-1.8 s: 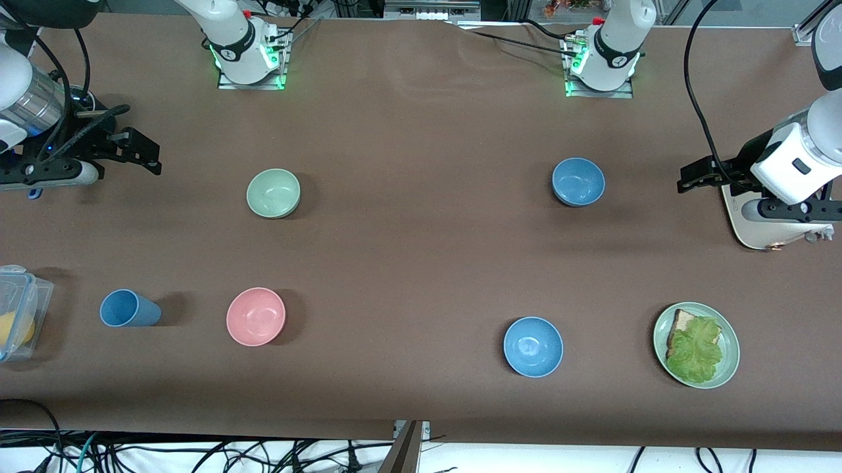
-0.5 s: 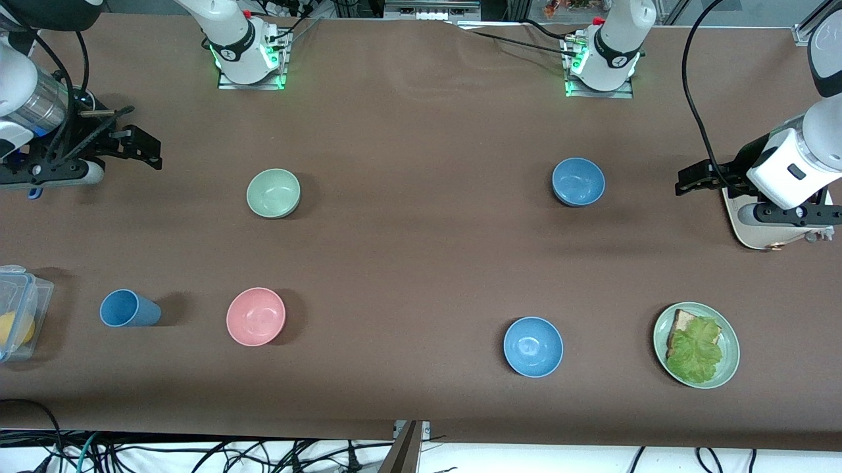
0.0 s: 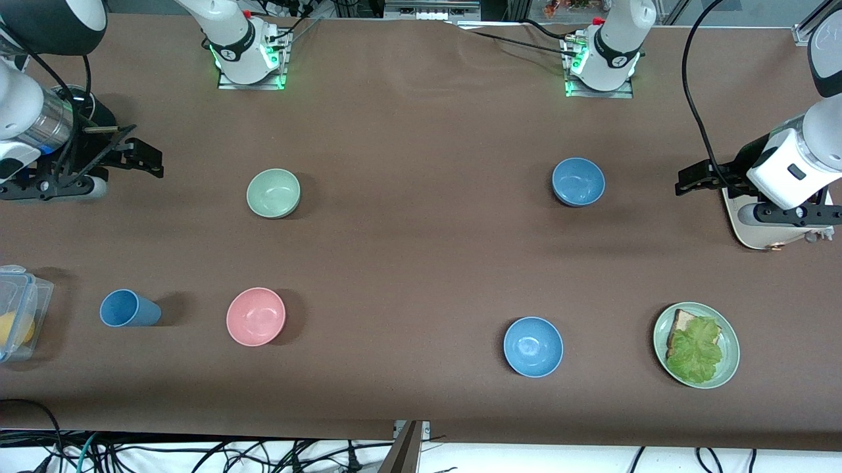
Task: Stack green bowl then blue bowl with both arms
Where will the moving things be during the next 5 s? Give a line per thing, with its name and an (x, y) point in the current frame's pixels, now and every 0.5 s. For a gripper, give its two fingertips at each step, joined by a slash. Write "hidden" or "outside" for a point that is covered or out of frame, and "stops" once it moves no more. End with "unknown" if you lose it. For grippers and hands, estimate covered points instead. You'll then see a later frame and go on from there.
green bowl: (274, 193) (274, 193) (274, 193) (274, 193) (274, 193) (274, 193) (274, 193) (283, 193) (338, 202) (396, 212) (441, 219)
robot's right gripper: (110, 177)/(160, 173) (103, 177)/(152, 174) (116, 180)/(165, 175) (150, 186)/(195, 178) (163, 198)/(206, 193) (197, 194)/(234, 191) (223, 191)/(256, 189) (261, 193)/(274, 193) (319, 200)/(320, 200) (404, 208)/(406, 208) (389, 223)/(406, 229)

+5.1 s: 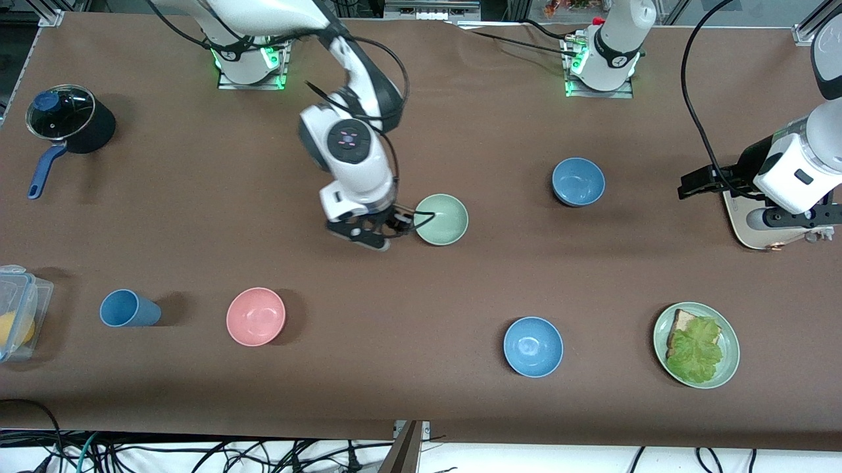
blue bowl: (578, 181) (578, 181) (578, 181) (578, 181) (578, 181) (577, 181) (575, 183) (560, 194) (501, 205) (446, 212) (438, 217)
robot's left gripper: (681, 194)/(729, 191) (666, 197)/(710, 194) (632, 209)/(670, 207) (598, 203)/(631, 203) (589, 190)/(621, 191) (583, 186)/(612, 188) (590, 187)/(599, 188) (593, 198)/(595, 199) (526, 207)/(528, 207) (466, 208)/(468, 208) (459, 207)/(463, 207)
robot's right gripper: (378, 223)/(399, 231) (203, 215)/(249, 223) (143, 206)/(188, 209) (119, 178)/(162, 181) (118, 183)/(165, 186) stops

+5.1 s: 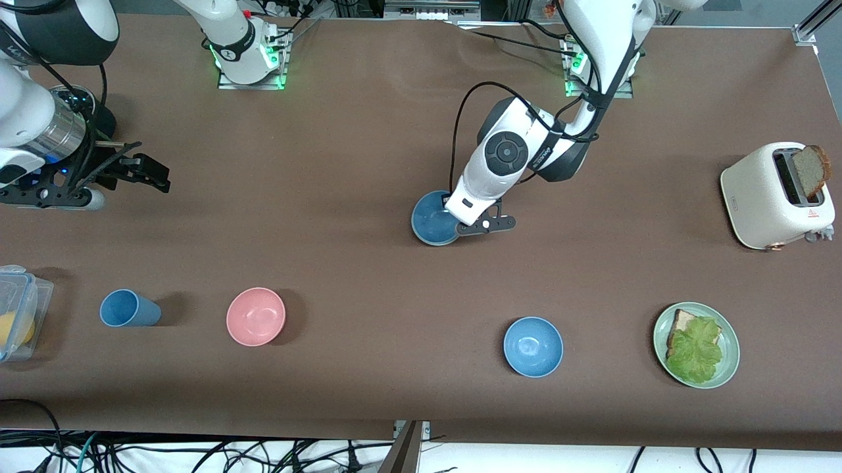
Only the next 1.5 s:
robot's left gripper: (459, 207)/(463, 207) (461, 223)/(488, 218) (540, 240)/(581, 240) (652, 228)/(697, 228)

